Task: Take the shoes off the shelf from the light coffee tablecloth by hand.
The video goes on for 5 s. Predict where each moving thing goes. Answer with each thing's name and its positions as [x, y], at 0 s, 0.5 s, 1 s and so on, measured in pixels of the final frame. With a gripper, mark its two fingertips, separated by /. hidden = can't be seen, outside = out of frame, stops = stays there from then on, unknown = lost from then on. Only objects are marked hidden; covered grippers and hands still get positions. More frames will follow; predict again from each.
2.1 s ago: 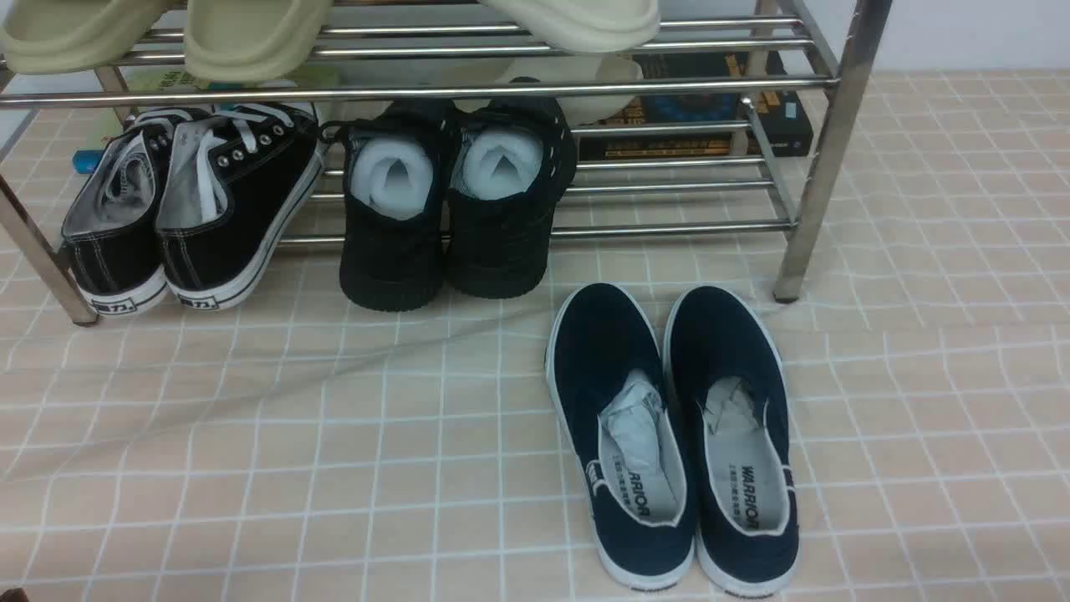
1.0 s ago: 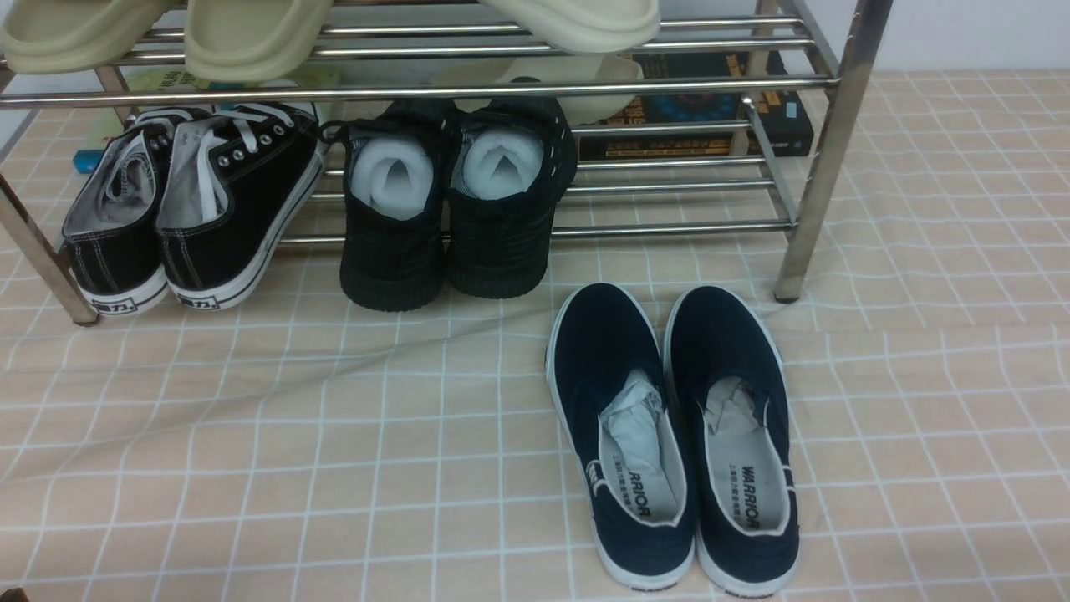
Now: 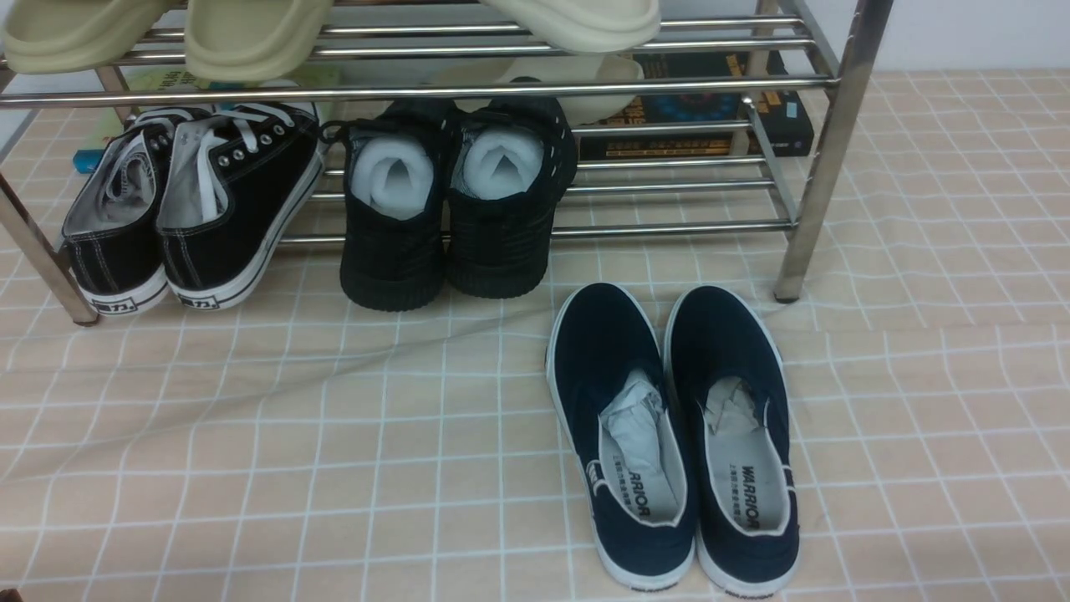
black canvas lace-up sneaker: [129, 211] [129, 211] [129, 211] [129, 211] [129, 211] [129, 211] [129, 211] [129, 211] [127, 214] [81, 218] [83, 299]
robot's left gripper: outside [82, 595]/[76, 563] [4, 537]/outside outside outside outside [51, 204]/[70, 194] [48, 242]/[93, 224] [79, 255]/[81, 254] outside outside

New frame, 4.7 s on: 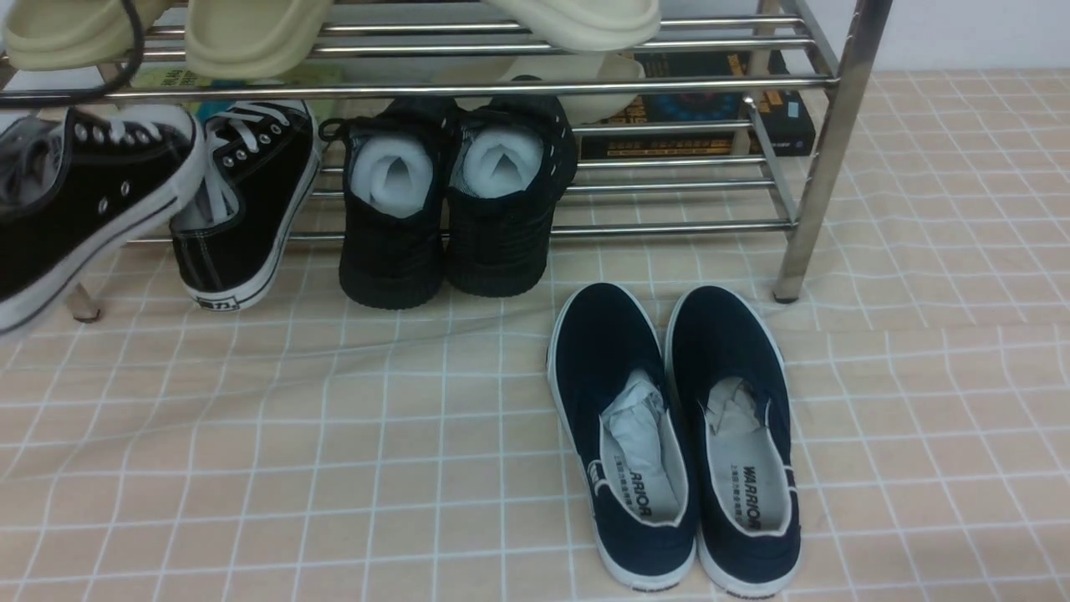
black canvas lace-up sneaker: [82, 207] [84, 360] [70, 323] [63, 351] [68, 438] [77, 461] [82, 470] stops
robot's left gripper: outside outside outside outside outside outside outside outside [56, 320]/[106, 290] [119, 247]/[173, 218] [148, 244]/[194, 212]

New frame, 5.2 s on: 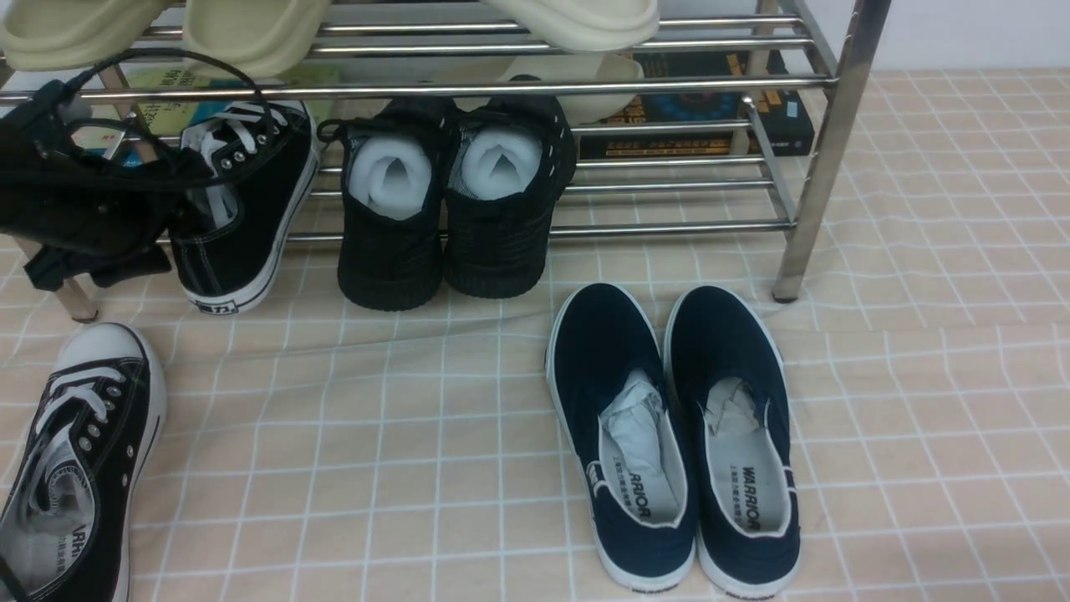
black canvas lace-up sneaker: [242, 204] [200, 238] [161, 314] [171, 380] [180, 447] [186, 472] stops
robot's left gripper: [172, 257]/[213, 228] [189, 277]/[191, 276] [40, 396]/[42, 395] [85, 437]/[87, 435] [87, 443]/[96, 437] [64, 462]/[113, 431] outside outside outside outside outside

